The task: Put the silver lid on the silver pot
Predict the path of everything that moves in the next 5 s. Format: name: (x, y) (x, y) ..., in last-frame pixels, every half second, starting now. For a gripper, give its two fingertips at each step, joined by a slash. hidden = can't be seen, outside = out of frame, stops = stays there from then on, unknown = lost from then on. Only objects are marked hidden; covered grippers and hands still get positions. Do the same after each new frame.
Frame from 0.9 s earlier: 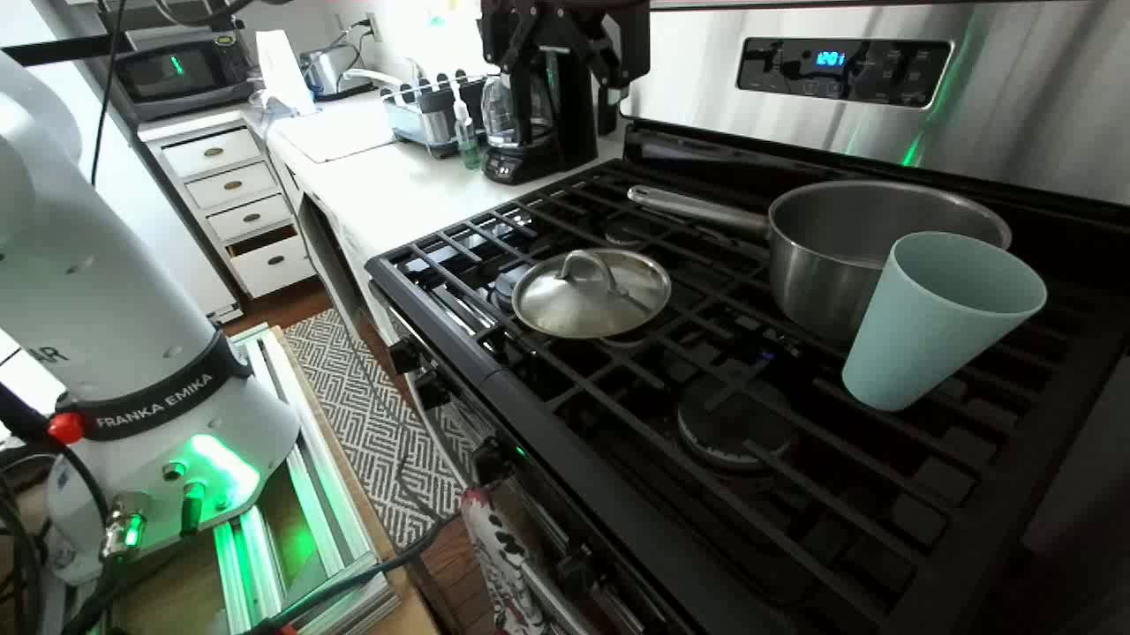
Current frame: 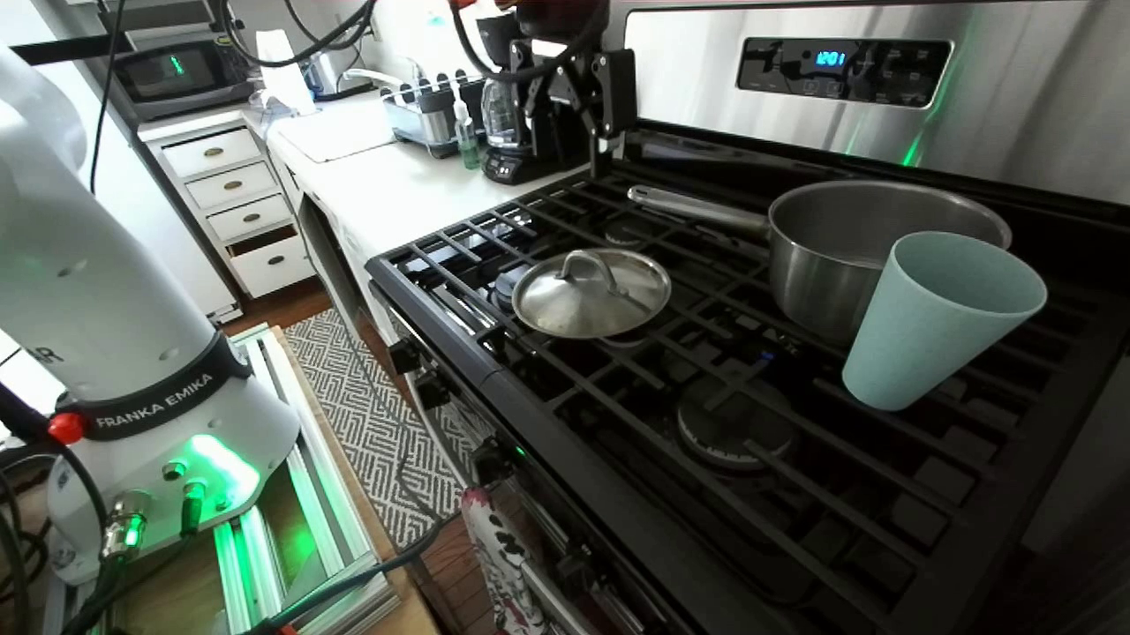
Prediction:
silver lid: (591, 291) (591, 291) (591, 291) (591, 291) (592, 290) (594, 288) (589, 252) (575, 195) (581, 120) (611, 77) (666, 76)
gripper: (601, 178)/(548, 159) (585, 225)/(549, 201) (574, 241)/(556, 213) (572, 263)/(582, 233) (583, 279)/(598, 254) (589, 276)/(595, 266) (591, 251)/(592, 246) (575, 190)/(573, 186) (585, 95)/(579, 92) (631, 46)/(624, 43) (652, 51)/(646, 47)

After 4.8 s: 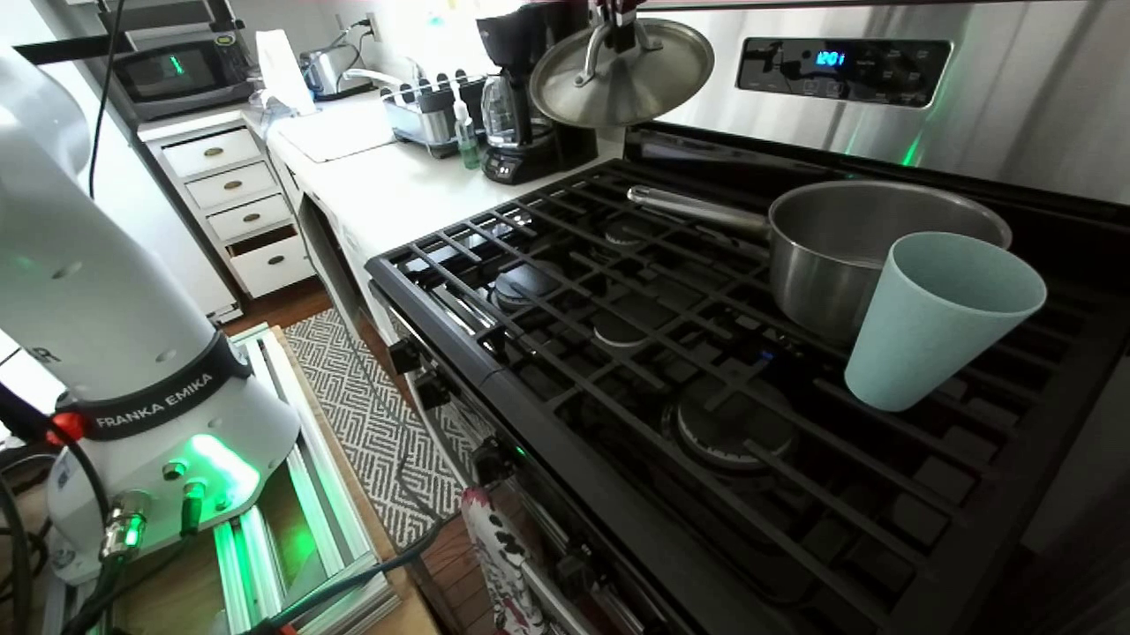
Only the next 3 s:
silver lid: (621, 72) (732, 82) (803, 117) (853, 156) (867, 188) (874, 202) (874, 214)
gripper: (626, 51)/(620, 47) (734, 56)/(728, 52) (809, 100)/(802, 96) (861, 134)/(856, 129) (873, 165)/(869, 160) (878, 175)/(874, 170) (876, 194)/(872, 189)

